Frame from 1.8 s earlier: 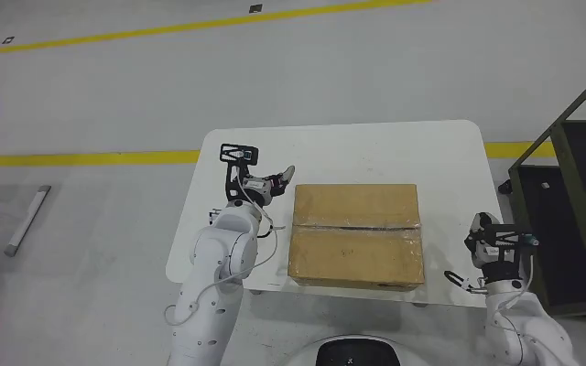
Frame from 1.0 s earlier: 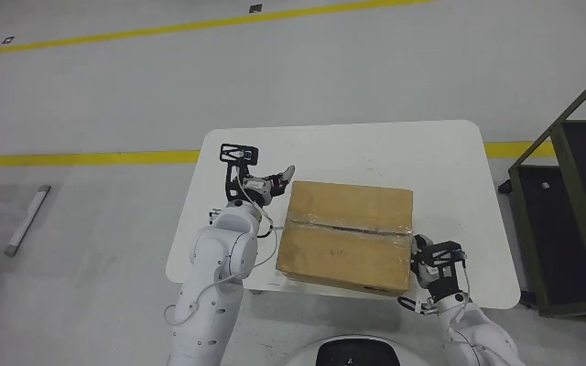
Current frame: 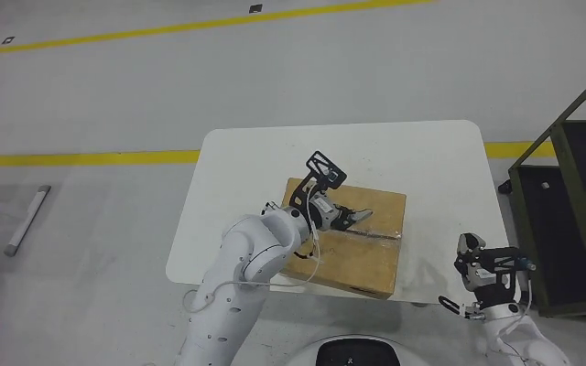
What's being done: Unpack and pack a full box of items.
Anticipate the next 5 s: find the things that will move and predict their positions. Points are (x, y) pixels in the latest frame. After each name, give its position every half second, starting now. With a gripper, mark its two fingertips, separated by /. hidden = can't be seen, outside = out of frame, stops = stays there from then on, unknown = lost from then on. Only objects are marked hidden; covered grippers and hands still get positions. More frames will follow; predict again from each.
clear packing tape: (340, 228) (340, 228) (340, 228) (340, 228) (340, 228) (334, 226) (312, 216) (262, 201) (243, 200) (250, 209) (256, 219)
robot's left gripper: (327, 175)/(373, 217) (354, 192)/(393, 243) (359, 202)/(386, 256) (369, 217)/(385, 254) (374, 219)/(388, 254) (380, 227)/(384, 237) (358, 198)/(358, 198) (238, 163)/(238, 163) (179, 178)/(187, 182) (134, 171)/(195, 187) (178, 153)/(237, 177)
robot's right gripper: (459, 234)/(460, 234) (464, 231)/(464, 231) (470, 227)/(471, 227) (470, 228)/(471, 228) (470, 228)/(470, 228) (466, 228)/(466, 228) (444, 215)/(445, 215) (393, 221)/(393, 221) (389, 224)/(390, 224) (396, 227)/(397, 227) (386, 298)/(387, 297)

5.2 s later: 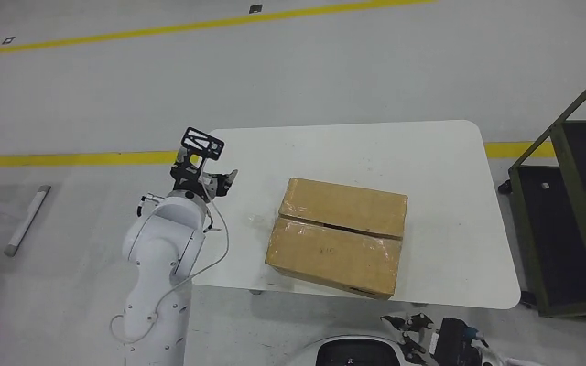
cardboard box: (338, 237) (340, 232) (343, 226) (344, 223) (344, 223) (342, 220) (342, 217) (349, 220) (350, 224) (348, 217) (348, 217)
robot's left gripper: (180, 150)/(239, 176) (190, 154)/(247, 181) (269, 158)/(319, 195) (330, 173)/(368, 221) (321, 179)/(355, 224) (312, 166)/(342, 210) (320, 170)/(340, 199) (342, 187)/(342, 189) (324, 147)/(342, 182) (298, 121)/(321, 166) (298, 120)/(325, 163)
robot's right gripper: (378, 319)/(378, 318) (377, 283)/(377, 282) (404, 256)/(404, 255) (471, 224)/(471, 224) stops

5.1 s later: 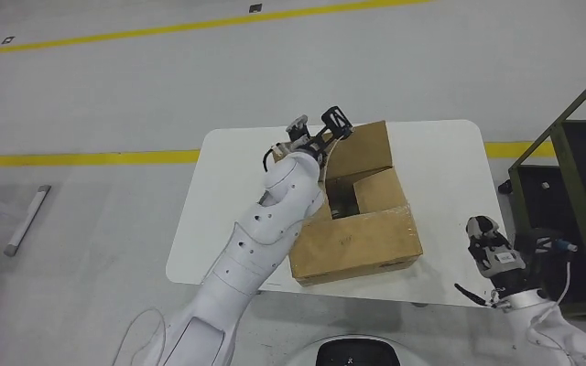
robot's left gripper: (295, 118)/(328, 159) (270, 162)/(321, 193) (269, 168)/(320, 199) (269, 168)/(320, 199) (269, 168)/(320, 199) (269, 168)/(320, 199) (269, 168)/(320, 199) (269, 168)/(320, 199) (273, 169)/(324, 200) (301, 180)/(344, 224) (308, 187)/(348, 235)
robot's right gripper: (468, 217)/(468, 217) (437, 235)/(437, 235) (433, 209)/(433, 209) (396, 220)/(417, 201) (395, 222)/(419, 200) (391, 220)/(403, 208) (396, 232)/(400, 224) (392, 261)/(395, 250) (398, 251)/(398, 251) (400, 254)/(413, 224) (420, 243)/(435, 205)

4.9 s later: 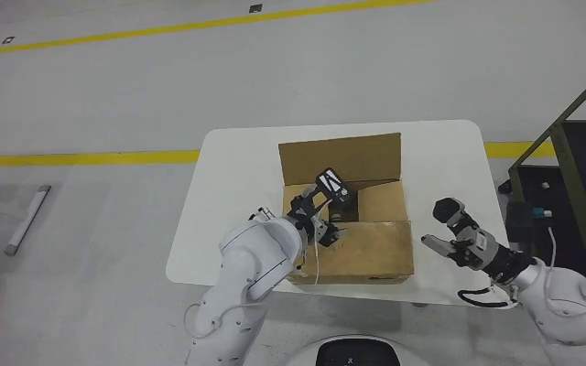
cardboard box: (346, 221) (346, 221) (345, 222) (343, 229) (342, 232) (342, 226) (339, 208) (340, 205) (342, 205) stops
robot's left gripper: (308, 188)/(348, 236) (290, 176)/(336, 217) (282, 175)/(330, 212) (281, 174)/(329, 210) (279, 172)/(328, 208) (268, 166)/(320, 197) (256, 151)/(312, 175) (287, 163)/(336, 197) (312, 175)/(352, 221) (319, 183)/(355, 233) (331, 194)/(364, 248)
robot's right gripper: (422, 244)/(438, 202) (401, 249)/(414, 223) (387, 265)/(403, 227) (388, 259)/(388, 258) (379, 277)/(382, 259) (375, 259)/(375, 259) (400, 203)/(401, 202) (403, 222)/(403, 221) (406, 221)/(408, 218) (428, 206)/(445, 184) (437, 179)/(437, 179)

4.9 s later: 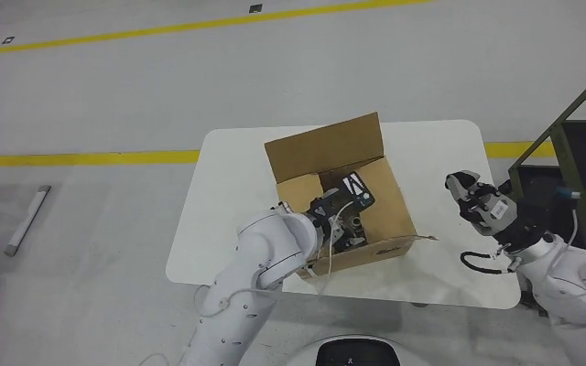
robot's left gripper: (329, 192)/(363, 245) (336, 203)/(366, 261) (311, 195)/(346, 246) (306, 194)/(345, 238) (303, 196)/(344, 233) (299, 197)/(333, 232) (308, 203)/(309, 203) (294, 181)/(307, 188) (221, 176)/(270, 201) (216, 185)/(262, 210) (233, 140)/(289, 169)
robot's right gripper: (445, 175)/(445, 175) (402, 213)/(402, 213) (393, 247)/(393, 246) (387, 253)/(387, 253) (429, 193)/(429, 193) (422, 192)/(423, 191) (414, 195)/(415, 195) (402, 200)/(402, 199) (397, 199)/(397, 199) (399, 195)/(399, 195) (460, 169)/(460, 169)

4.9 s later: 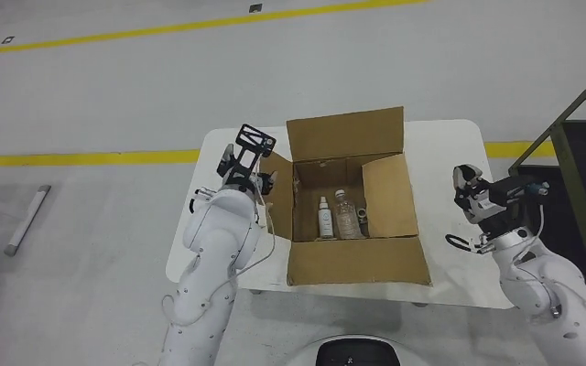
robot's left gripper: (224, 150)/(278, 177) (318, 138)/(374, 173) (348, 195)/(393, 225) (348, 200)/(393, 221) (355, 212)/(391, 210) (370, 212)/(394, 202) (392, 193)/(411, 189) (434, 203)/(466, 220) (443, 211)/(478, 231) (429, 202)/(465, 223) (372, 180)/(413, 200)
robot's right gripper: (453, 167)/(453, 167) (463, 184)/(463, 184) (466, 197)/(466, 197) (451, 199)/(452, 199) (427, 207)/(428, 207) (422, 208)/(423, 208) (443, 190)/(467, 184) (487, 170)/(517, 180) (456, 166)/(484, 173) (453, 175)/(455, 176) (449, 179)/(450, 179)

